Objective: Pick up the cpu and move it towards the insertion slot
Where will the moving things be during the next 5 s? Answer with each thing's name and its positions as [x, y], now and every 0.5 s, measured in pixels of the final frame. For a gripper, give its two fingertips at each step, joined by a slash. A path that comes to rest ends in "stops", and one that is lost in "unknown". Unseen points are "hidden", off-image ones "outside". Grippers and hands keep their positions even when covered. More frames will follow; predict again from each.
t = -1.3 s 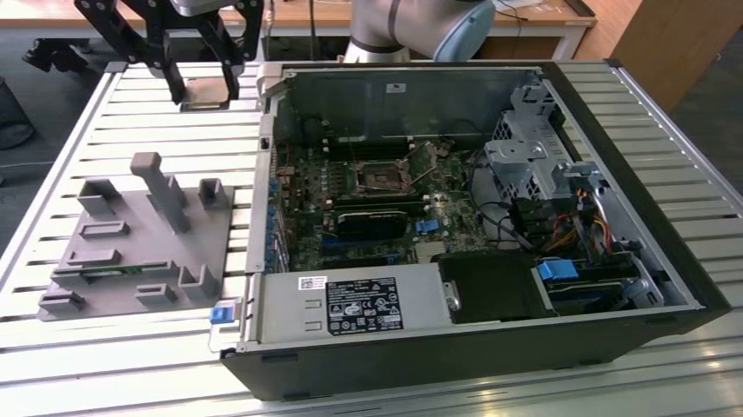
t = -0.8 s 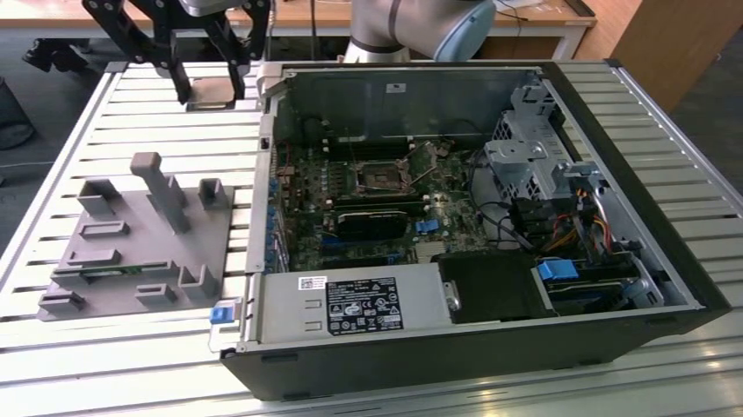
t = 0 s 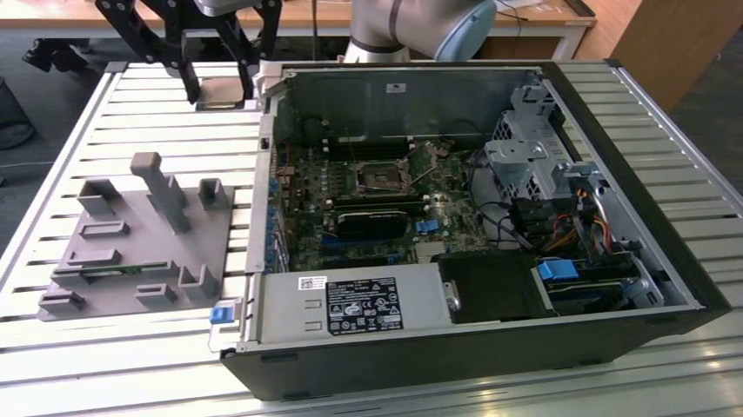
silver square CPU: [219, 93] [226, 92] [232, 92] [238, 92] [244, 91] [250, 91] [257, 91] [265, 91] [272, 91] [280, 91] [288, 91]
gripper: [246, 92]/[199, 94] [251, 92]/[205, 94] [257, 92]/[211, 93] [263, 92]/[217, 93] [269, 92]/[223, 93] [275, 91]/[229, 93] [281, 91]/[236, 93] [288, 91]/[242, 93] [295, 91]/[250, 93] [303, 91]/[258, 92] [311, 91]/[266, 92]

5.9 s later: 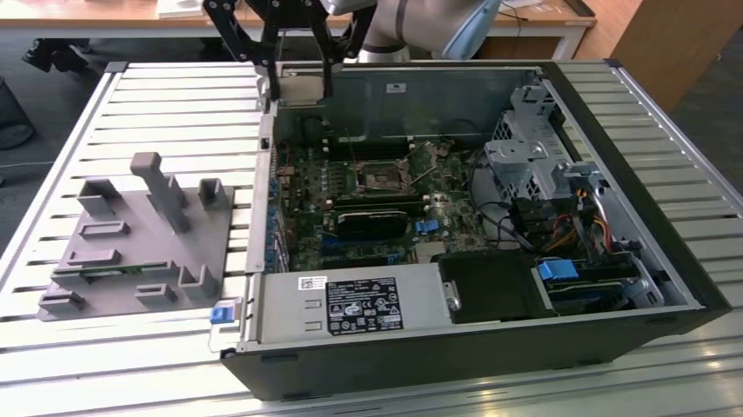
silver square CPU: [301, 90] [308, 90] [315, 90] [321, 90] [327, 89] [332, 88] [338, 87] [344, 85] [351, 83] [356, 78] [361, 73]
gripper: [324, 90]/[280, 92] [331, 90]/[287, 92] [338, 90]/[294, 91] [344, 90]/[300, 91] [349, 90]/[305, 91] [354, 90]/[310, 91] [359, 88]/[316, 90] [366, 87]/[323, 88] [373, 84]/[330, 86] [378, 82]/[337, 83] [387, 78]/[346, 79]

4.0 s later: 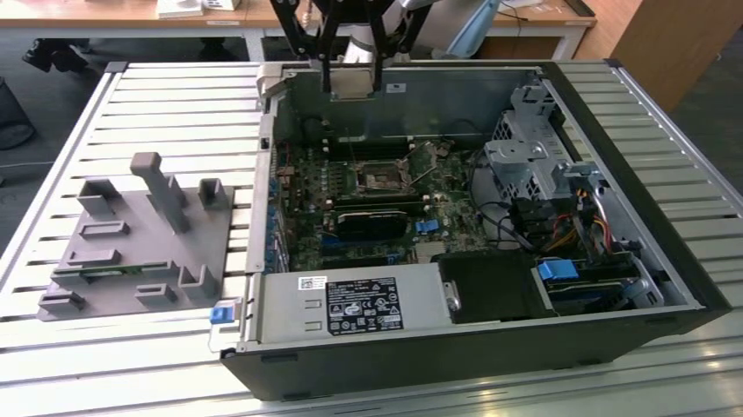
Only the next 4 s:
silver square CPU: [351, 83] [356, 78] [361, 73] [366, 68] [372, 62] [372, 56] [375, 51] [382, 48] [390, 48]
gripper: [373, 84]/[330, 86] [378, 82]/[337, 83] [387, 78]/[346, 79] [392, 72]/[352, 73] [393, 62]/[354, 63] [391, 56]/[352, 57] [390, 50]/[353, 50] [398, 48]/[362, 49] [406, 48]/[369, 48]

